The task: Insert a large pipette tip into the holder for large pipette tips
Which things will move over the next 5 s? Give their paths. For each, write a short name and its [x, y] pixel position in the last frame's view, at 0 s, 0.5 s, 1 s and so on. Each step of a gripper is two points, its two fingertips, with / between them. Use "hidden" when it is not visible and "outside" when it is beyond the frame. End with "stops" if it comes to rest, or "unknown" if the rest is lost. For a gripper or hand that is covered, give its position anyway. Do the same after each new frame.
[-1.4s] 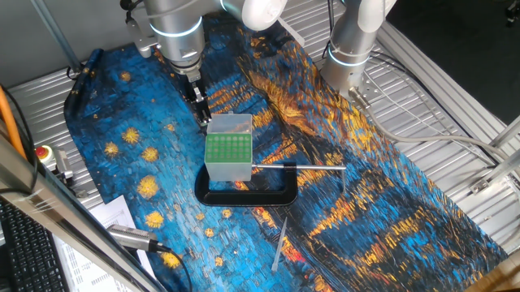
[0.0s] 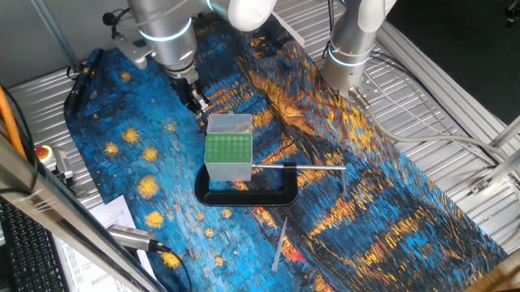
gripper: [199, 118]/[197, 116] [198, 127]/[198, 127] [200, 133]/[200, 133] [198, 140]/[198, 140] [198, 142]/[198, 142] [198, 141]/[198, 141] [210, 160]/[210, 160] [224, 186]/[224, 186] [224, 186]/[224, 186] [224, 189]/[224, 189] [247, 214]/[240, 214]

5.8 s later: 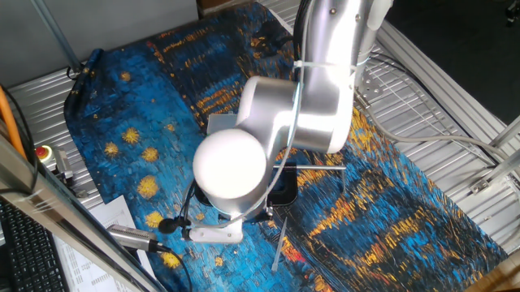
gripper: [253, 219]/[245, 219] [274, 230]/[266, 231] [279, 236]/[271, 236] [279, 237]/[272, 237] [286, 246]/[278, 247] [285, 252]/[277, 251] [284, 252]/[277, 252] [279, 260]/[271, 259] [279, 263]/[271, 263] stops

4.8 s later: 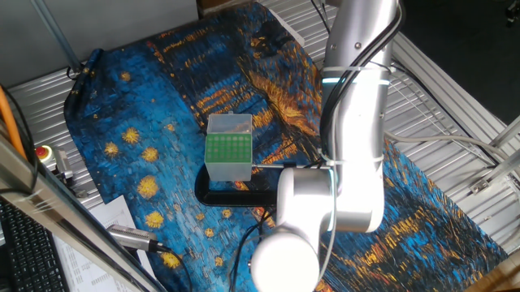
gripper: [278, 265]/[271, 265] [279, 266]/[272, 265] [280, 263]/[272, 263] [281, 263]/[274, 263] [280, 266]/[273, 266] [280, 265]/[273, 265] [281, 266]/[273, 265] [279, 266]/[275, 266] [280, 260]/[276, 260] [275, 255]/[271, 255] [273, 254]/[269, 255]

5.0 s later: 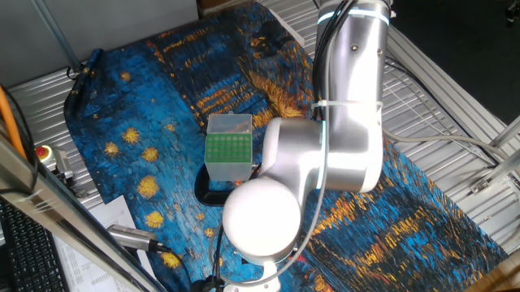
large clear pipette tip: hidden hidden hidden hidden hidden [255, 206] [243, 197] [238, 190] [236, 187] [238, 186] [238, 181]
gripper: [273, 254]/[269, 255] [272, 252]/[268, 253] [271, 231]/[267, 232] [271, 230]/[267, 231] [267, 228]/[263, 228] [254, 219]/[250, 220] [244, 201]/[240, 202] [240, 195]/[236, 196] [241, 194]/[236, 195] [242, 188]/[238, 190] [240, 179]/[236, 181]

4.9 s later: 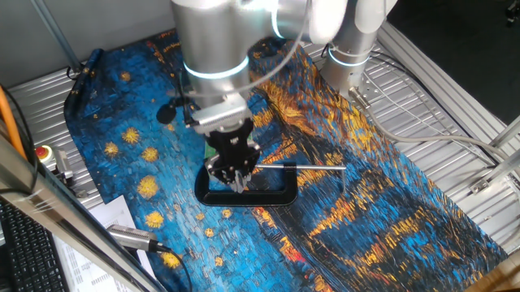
large clear pipette tip: [238, 182] [237, 174] [237, 165] [236, 158] [233, 157] [238, 150] [241, 148] [245, 148] [246, 148] stops
gripper: [241, 182]/[237, 184] [239, 174]/[236, 177] [238, 165]/[236, 168] [240, 157]/[238, 160] [238, 155]/[235, 157] [247, 146]/[244, 149] [249, 147]/[246, 150] [252, 146]/[250, 149] [254, 146]/[251, 149] [254, 146]/[251, 149] [255, 141]/[252, 144]

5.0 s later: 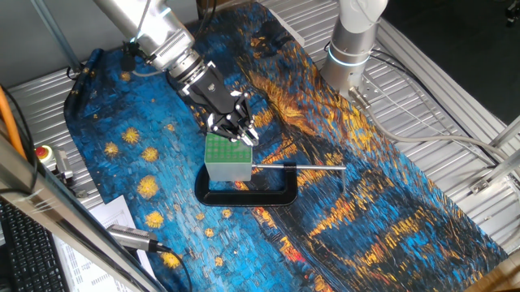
large clear pipette tip: [247, 144] [245, 145] [242, 147] [239, 148] [237, 148] [235, 148] [235, 147] [235, 148] [231, 154] [228, 157] [228, 157]
gripper: [255, 141]/[252, 144] [254, 142]/[251, 145] [252, 144]/[250, 147] [248, 146]/[246, 148] [246, 143]/[244, 146] [244, 144]/[242, 147] [242, 142]/[240, 145] [242, 140]/[239, 143] [243, 135]/[238, 141] [249, 128]/[243, 134] [251, 127]/[244, 132]

